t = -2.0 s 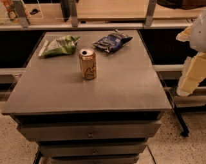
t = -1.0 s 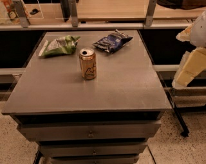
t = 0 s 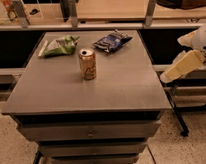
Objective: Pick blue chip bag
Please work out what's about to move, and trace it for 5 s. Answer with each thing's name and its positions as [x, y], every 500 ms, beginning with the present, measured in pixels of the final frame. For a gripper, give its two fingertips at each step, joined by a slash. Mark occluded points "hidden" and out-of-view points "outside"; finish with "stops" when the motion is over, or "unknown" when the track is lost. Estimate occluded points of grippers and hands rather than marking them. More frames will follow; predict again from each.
robot gripper: [163, 79]/[178, 40] [156, 74]/[179, 41] [151, 70]/[177, 41] [144, 66]/[169, 40] [137, 63]/[161, 39] [130, 61]/[155, 38] [124, 60]/[152, 39] [122, 59]/[148, 40] [119, 59]/[144, 40] [115, 58]/[139, 40] [111, 57]/[132, 38]

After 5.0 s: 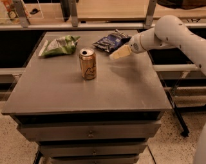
blue chip bag: [113, 42] [113, 42] [112, 42] [110, 41] [107, 41] [105, 41] [103, 40] [103, 40] [109, 36] [119, 31] [125, 29]
robot gripper: [111, 57]/[132, 38] [109, 53]/[128, 35] [108, 48]/[125, 33] [106, 50]/[121, 33] [103, 51]/[116, 33] [102, 51]/[112, 35] [104, 48]/[106, 41] [104, 48]/[106, 42] [110, 45]/[111, 39] [120, 41]/[121, 35] [126, 41]/[126, 35]

